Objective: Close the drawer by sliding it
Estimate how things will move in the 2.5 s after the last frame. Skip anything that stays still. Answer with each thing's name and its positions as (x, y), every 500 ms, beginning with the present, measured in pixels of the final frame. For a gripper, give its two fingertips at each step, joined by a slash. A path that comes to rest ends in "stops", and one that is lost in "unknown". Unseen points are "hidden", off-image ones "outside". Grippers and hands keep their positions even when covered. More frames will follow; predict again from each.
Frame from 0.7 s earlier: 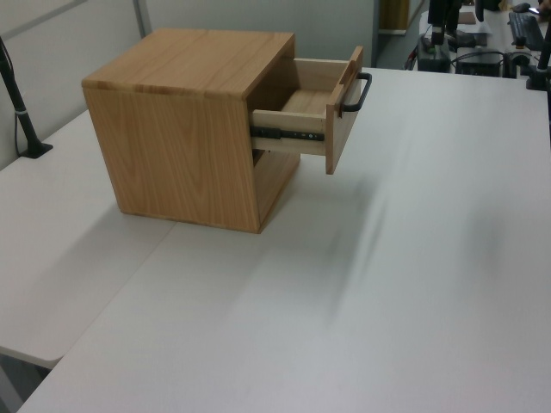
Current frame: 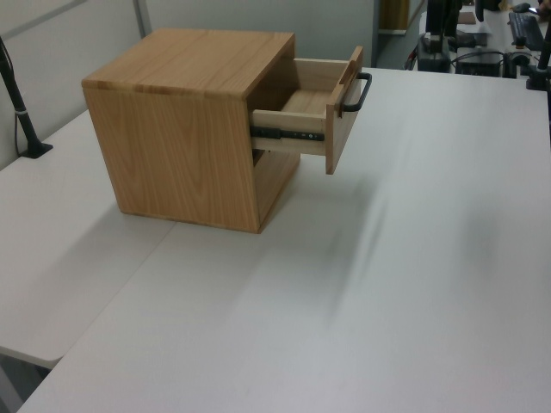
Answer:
wooden drawer with black handle: (307, 108) (307, 108) (306, 108) (297, 107) (263, 104) (247, 103)
gripper: (450, 37)/(436, 52) (440, 50)/(430, 64) (401, 83)/(401, 84) (359, 106)/(359, 106) (312, 106)/(312, 106) (287, 104)/(287, 104)

